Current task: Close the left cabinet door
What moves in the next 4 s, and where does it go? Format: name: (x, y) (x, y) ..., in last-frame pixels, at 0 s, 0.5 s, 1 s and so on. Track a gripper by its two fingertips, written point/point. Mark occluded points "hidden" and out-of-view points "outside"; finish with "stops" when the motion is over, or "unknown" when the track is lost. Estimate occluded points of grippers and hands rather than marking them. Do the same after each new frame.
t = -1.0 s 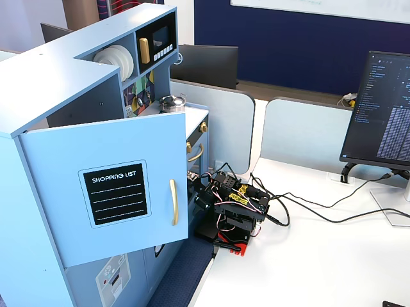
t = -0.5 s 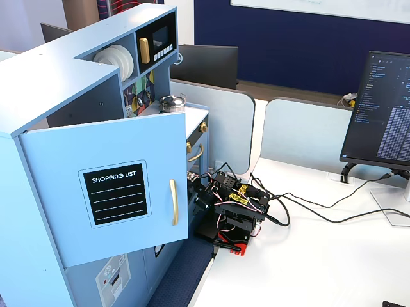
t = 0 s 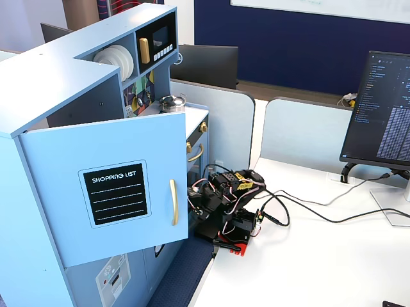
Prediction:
light blue cabinet door with shopping list: (113, 186) (113, 186) (113, 186) (110, 181) (94, 170) (83, 165) stops
black robot gripper: (189, 229)/(193, 232) (200, 256)/(209, 261) (192, 263)/(203, 267) (164, 253)/(175, 258) (125, 215)/(129, 222) (126, 197)/(129, 204) (154, 205)/(156, 208) (173, 209)/(176, 212) (193, 214)/(195, 216)

